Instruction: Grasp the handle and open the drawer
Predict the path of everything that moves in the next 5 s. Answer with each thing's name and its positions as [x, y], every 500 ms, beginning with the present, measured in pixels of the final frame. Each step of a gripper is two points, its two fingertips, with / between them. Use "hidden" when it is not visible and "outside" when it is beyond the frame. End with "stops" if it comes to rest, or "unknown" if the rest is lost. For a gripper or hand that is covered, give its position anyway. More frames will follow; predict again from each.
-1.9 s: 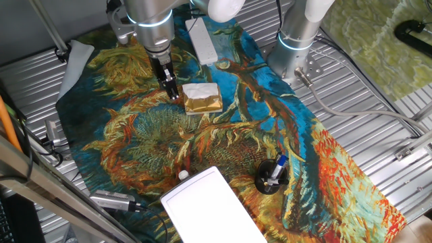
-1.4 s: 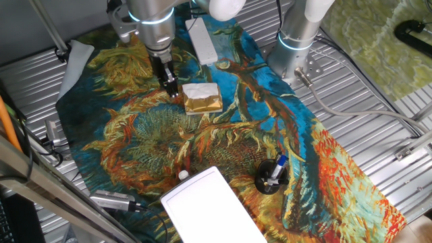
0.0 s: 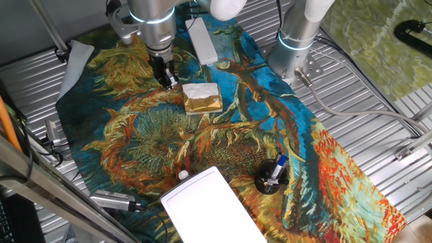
gripper: [167, 90]/[167, 90] [167, 90]/[167, 90] [167, 89]/[167, 89] [167, 89]/[167, 89] [158, 92]/[158, 92] [149, 104]/[149, 104] [148, 113]/[148, 113] [149, 124]/[149, 124] [150, 131]/[150, 131] [150, 137]/[150, 137] [150, 141]/[150, 141]

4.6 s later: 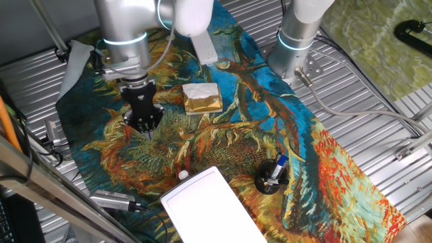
gripper: [150, 138]/[150, 138] [150, 142]/[150, 142] [149, 146]/[149, 146] [149, 149]/[149, 149] [149, 154]/[149, 154] stops

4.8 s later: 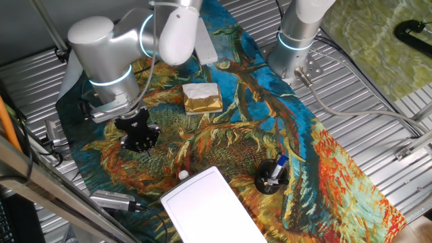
gripper: [149, 155]/[149, 155] [150, 154]/[150, 154] [150, 154]/[150, 154] [150, 155]/[150, 155] [150, 155]/[150, 155] [150, 155]/[150, 155] [155, 156]/[155, 156] [165, 164]/[160, 168] [172, 168]/[162, 176] [176, 171]/[166, 179] [177, 172]/[167, 179]

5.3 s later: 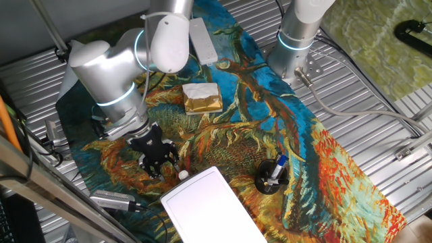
gripper: [177, 171]/[167, 179] [176, 172]/[166, 179] [178, 169]/[163, 180] [178, 168]/[164, 181] [186, 167]/[171, 178] [195, 169]/[180, 180] [195, 175]/[180, 185] [196, 177]/[180, 188] stops

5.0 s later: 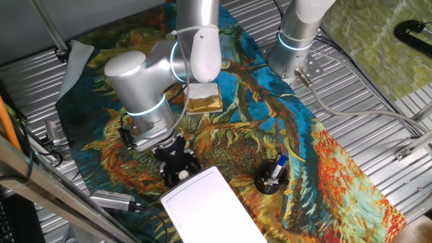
small translucent drawer with white knob: hidden hidden hidden hidden [205, 210] [203, 206] [201, 203] stops
gripper: [197, 180]/[181, 190] [196, 181]/[183, 189] [192, 184]/[187, 188] [190, 184]/[185, 187] [189, 182]/[183, 186] [187, 178]/[181, 182] [185, 177]/[179, 180] stops

